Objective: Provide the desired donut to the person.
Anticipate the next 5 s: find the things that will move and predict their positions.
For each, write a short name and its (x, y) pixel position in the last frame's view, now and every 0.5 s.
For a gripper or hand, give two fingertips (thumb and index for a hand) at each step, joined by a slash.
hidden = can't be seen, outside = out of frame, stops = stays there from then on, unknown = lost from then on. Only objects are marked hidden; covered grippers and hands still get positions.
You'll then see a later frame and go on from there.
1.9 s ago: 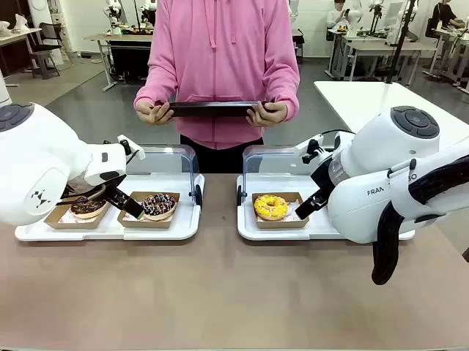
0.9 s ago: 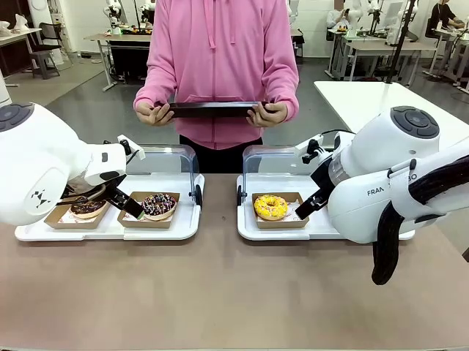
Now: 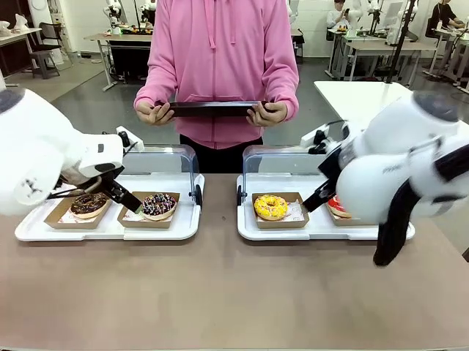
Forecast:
dark serving tray: (213, 109) (214, 109) (214, 109) (214, 109) (214, 110) (214, 110) (213, 111) (211, 111) (209, 111) (207, 111) (203, 111)
hand on the left: (152, 111)/(160, 107) (152, 111)/(160, 107) (152, 111)/(160, 107) (152, 111)/(160, 107) (152, 112)/(160, 107) (152, 113)/(160, 108) (150, 114)/(159, 110) (149, 115)/(157, 111) (147, 115)/(155, 111) (145, 116)/(153, 112) (141, 114)/(150, 112)
hand on the right: (265, 105)/(259, 103) (266, 105)/(259, 103) (266, 105)/(259, 103) (266, 105)/(259, 103) (266, 106)/(259, 104) (266, 107)/(259, 105) (266, 108)/(259, 106) (264, 107)/(257, 106) (262, 107)/(255, 107) (259, 107)/(252, 109) (253, 106)/(245, 121)
robot's left gripper: (140, 211)/(116, 195) (98, 174)/(79, 156) (32, 146)/(16, 127) (4, 156)/outside outside outside (0, 155)/outside (3, 152)/outside stops
robot's right gripper: (327, 192)/(304, 210) (402, 156)/(389, 175) (455, 152)/(444, 172) (454, 154)/(446, 174) (452, 150)/(444, 170) (450, 147)/(442, 168) (447, 143)/(439, 164) stops

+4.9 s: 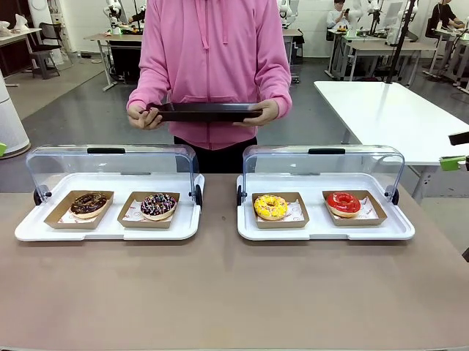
dark serving tray: (204, 112) (199, 108) (204, 108) (208, 108) (212, 108) (208, 108) (201, 108) (195, 108) stops
hand on the left: (140, 117)/(148, 113) (145, 101)/(157, 108) (151, 104)/(164, 110) (154, 102)/(166, 109) (157, 100)/(169, 108) (152, 100)/(164, 108) (145, 100)/(157, 108) (138, 101)/(150, 109) stops
hand on the right: (251, 108)/(244, 120) (257, 99)/(251, 127) (270, 127)/(278, 147) (272, 128)/(278, 147) (273, 129)/(278, 148) (272, 130)/(278, 148) (271, 131)/(278, 147) stops
robot's right gripper: (450, 142)/(441, 164) (450, 142)/(441, 164) (450, 142)/(441, 164) (450, 142)/(441, 164) (450, 142)/(441, 164) (449, 142)/(441, 165) (362, 144)/(363, 175) (298, 186)/(308, 213) (297, 185)/(307, 212) (295, 201)/(304, 227) (291, 206)/(299, 230)

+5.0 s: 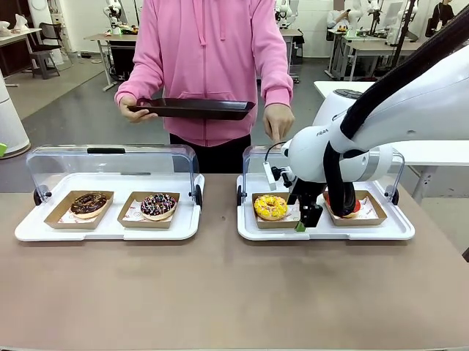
yellow donut in a paper box: (278, 210) (278, 210) (278, 210) (287, 214) (298, 219) (321, 180) (334, 162) stops
dark serving tray: (193, 109) (193, 109) (193, 109) (190, 109) (186, 110) (190, 111) (190, 111) (190, 112) (193, 117) (197, 123) (200, 129)
hand on the left: (136, 103)/(148, 111) (137, 103)/(149, 111) (137, 103)/(149, 111) (135, 103)/(146, 111) (132, 103)/(143, 111) (135, 106)/(147, 114) (134, 107)/(146, 115) (135, 107)/(146, 115) (135, 109)/(143, 121) (136, 112)/(139, 127) (136, 114)/(134, 134)
hand on the right: (268, 133)/(277, 147) (268, 133)/(278, 147) (268, 132)/(279, 148) (258, 116)/(261, 129) (247, 100)/(242, 110) (246, 110)/(244, 120) (245, 111)/(243, 121) (246, 111)/(244, 122) (254, 115)/(253, 125) (263, 120)/(265, 129) (273, 124)/(277, 133)
robot's right gripper: (291, 206)/(299, 230) (297, 220)/(298, 224) (296, 224)/(296, 225) (298, 225)/(298, 225) (327, 233)/(327, 233) (351, 199)/(351, 199) (375, 181)/(375, 181) stops

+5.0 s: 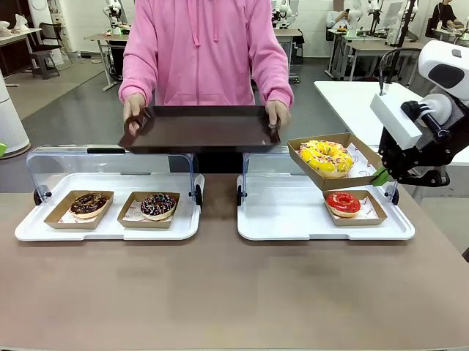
yellow donut in a paper box: (336, 160) (336, 160) (336, 160) (288, 125) (241, 90) (237, 110) (234, 127) (237, 129) (237, 129) (237, 125) (237, 119)
dark serving tray: (200, 129) (203, 138) (204, 138) (204, 138) (204, 137) (204, 137) (204, 137) (204, 137) (204, 137) (205, 132) (208, 125)
hand on the left: (136, 114)/(134, 134) (133, 123)/(137, 140) (134, 123)/(144, 130) (134, 123)/(145, 129) (135, 123)/(146, 129) (135, 123)/(146, 129) (135, 123)/(146, 129) (135, 123)/(146, 129) (135, 123)/(146, 128) (137, 117)/(147, 122) (145, 111)/(149, 118)
robot's right gripper: (375, 183)/(375, 183) (375, 183)/(375, 183) (375, 183)/(375, 183) (361, 164)/(361, 165) (263, 104)/(263, 104) (245, 121)/(245, 121) (248, 135)/(248, 138) (254, 131)/(253, 141) (254, 126)/(253, 143) (254, 120)/(255, 136) (254, 119)/(254, 136)

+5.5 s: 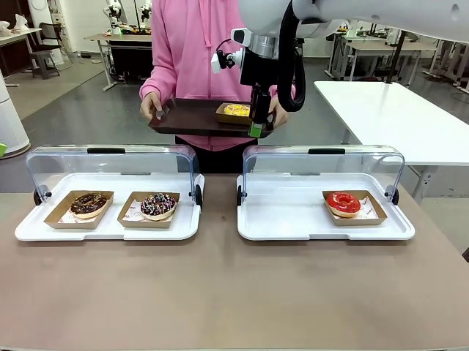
yellow donut in a paper box: (239, 113) (238, 112) (237, 112) (240, 111) (244, 110) (248, 109) (251, 109) (255, 108) (250, 109) (238, 110) (226, 110)
dark serving tray: (212, 118) (210, 117) (212, 117) (213, 116) (215, 115) (217, 114) (221, 114) (225, 113) (220, 114) (208, 115) (196, 116)
hand on the left: (160, 110)/(152, 119) (159, 112)/(150, 117) (160, 112)/(151, 117) (159, 110)/(151, 117) (158, 109)/(152, 117) (149, 111)/(142, 121) (130, 119)/(117, 130) (111, 127)/(93, 140) (104, 131)/(83, 143) stops
hand on the right: (270, 111)/(274, 126) (260, 114)/(273, 125) (256, 110)/(273, 124) (263, 109)/(274, 123) (270, 108)/(276, 122) (275, 107)/(277, 121) (278, 107)/(280, 120) (281, 106)/(283, 120) (275, 107)/(276, 120) (263, 107)/(263, 121) (251, 108)/(251, 122)
robot's left gripper: (3, 152)/outside (3, 152)/outside (3, 152)/outside (3, 152)/outside (3, 152)/outside (3, 152)/outside (3, 152)/outside (3, 152)/outside (3, 152)/outside (3, 153)/outside outside
robot's right gripper: (254, 119)/(254, 136) (271, 103)/(271, 120) (385, 104)/(390, 126) (433, 145)/(423, 167) (433, 139)/(422, 160) (433, 126)/(421, 148) (429, 121)/(416, 144) stops

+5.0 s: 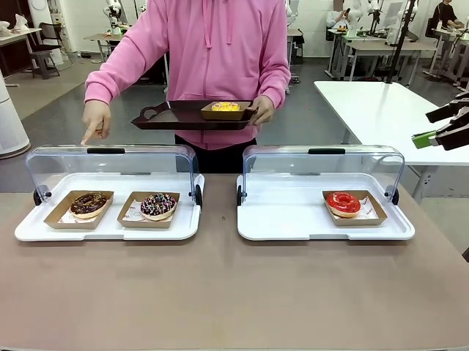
robot's left gripper: outside outside outside (18, 218)/(45, 193) (36, 221)/(57, 198) (46, 222)/(62, 201) (49, 225)/(64, 204) (53, 229)/(66, 212) (54, 228)/(62, 218) (58, 224)/(59, 222) (52, 222)/(52, 222)

